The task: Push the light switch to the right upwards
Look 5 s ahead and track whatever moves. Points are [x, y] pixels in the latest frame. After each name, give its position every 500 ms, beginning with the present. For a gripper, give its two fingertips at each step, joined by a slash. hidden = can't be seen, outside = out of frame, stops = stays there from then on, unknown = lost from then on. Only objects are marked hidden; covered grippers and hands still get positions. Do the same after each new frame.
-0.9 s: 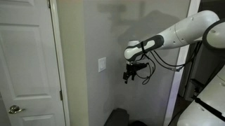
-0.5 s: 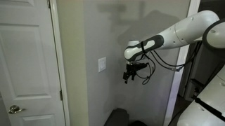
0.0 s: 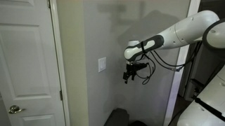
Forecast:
black robot gripper: [126, 83]/[133, 80] [124, 80]/[130, 77] [121, 76]/[125, 74] [117, 73]/[119, 72] [112, 69]/[113, 69] [110, 67]/[111, 66] [110, 66]/[111, 66] [108, 65]/[109, 64] [107, 64]/[108, 63] stops

